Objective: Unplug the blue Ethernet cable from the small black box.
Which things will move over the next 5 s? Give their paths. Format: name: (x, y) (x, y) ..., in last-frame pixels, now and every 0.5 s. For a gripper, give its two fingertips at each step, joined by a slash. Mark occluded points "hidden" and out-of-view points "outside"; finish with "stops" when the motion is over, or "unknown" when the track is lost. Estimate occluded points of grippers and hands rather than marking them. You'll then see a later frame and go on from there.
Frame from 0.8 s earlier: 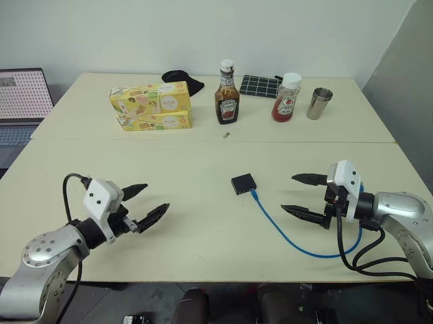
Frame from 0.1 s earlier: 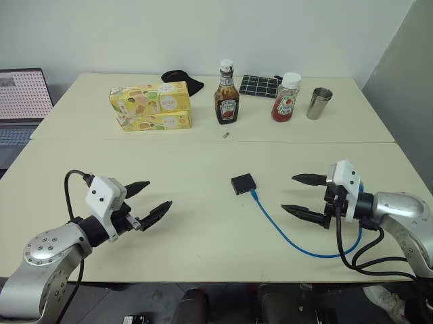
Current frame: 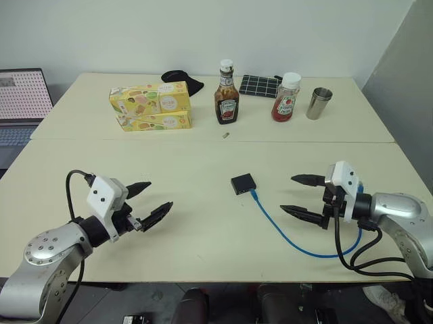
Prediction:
small black box: (244, 184) (244, 184) (244, 183) (247, 183) (207, 195) (200, 198) (200, 200) (198, 205) (201, 206) (203, 207) (202, 210)
blue Ethernet cable: (315, 228) (315, 228) (315, 228) (321, 225) (303, 207) (299, 203) (299, 205) (299, 207) (301, 208) (303, 209) (303, 211)
left gripper: (152, 182)/(173, 202) (175, 190)/(188, 218) (182, 192)/(193, 223) (182, 196)/(194, 224) (191, 191)/(201, 209) (202, 192)/(204, 202) (202, 198)/(204, 205) (201, 202)/(202, 209) (203, 204)/(204, 211) (205, 207)/(206, 213) (204, 210)/(205, 217)
right gripper: (291, 178)/(280, 206) (268, 191)/(251, 210) (260, 192)/(250, 200) (263, 186)/(260, 189) (222, 182)/(223, 189) (214, 182)/(216, 189) (215, 185)/(216, 192) (227, 178)/(230, 207) (222, 184)/(223, 205) (217, 190)/(216, 204) (217, 196)/(217, 201)

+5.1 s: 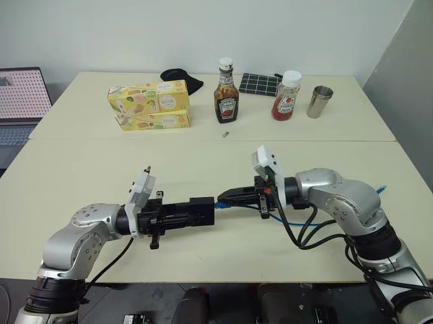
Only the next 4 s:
small black box: (202, 211) (201, 213) (203, 212) (204, 215) (199, 219) (193, 217) (186, 201) (164, 176) (143, 166)
blue Ethernet cable: (303, 212) (303, 212) (302, 212) (303, 213) (306, 214) (314, 207) (322, 201) stops
left gripper: (204, 211)/(205, 217) (203, 212)/(204, 219) (204, 212)/(205, 218) (205, 214)/(206, 221) (201, 218)/(202, 225) (196, 216)/(197, 222) (188, 199)/(190, 205) (163, 174)/(170, 179) (138, 166)/(155, 169)
right gripper: (217, 197)/(218, 200) (218, 197)/(215, 208) (216, 200)/(214, 213) (218, 205)/(217, 213) (224, 205)/(223, 210) (243, 178)/(242, 181) (265, 153)/(256, 162) (254, 153)/(242, 175) (232, 162)/(224, 190)

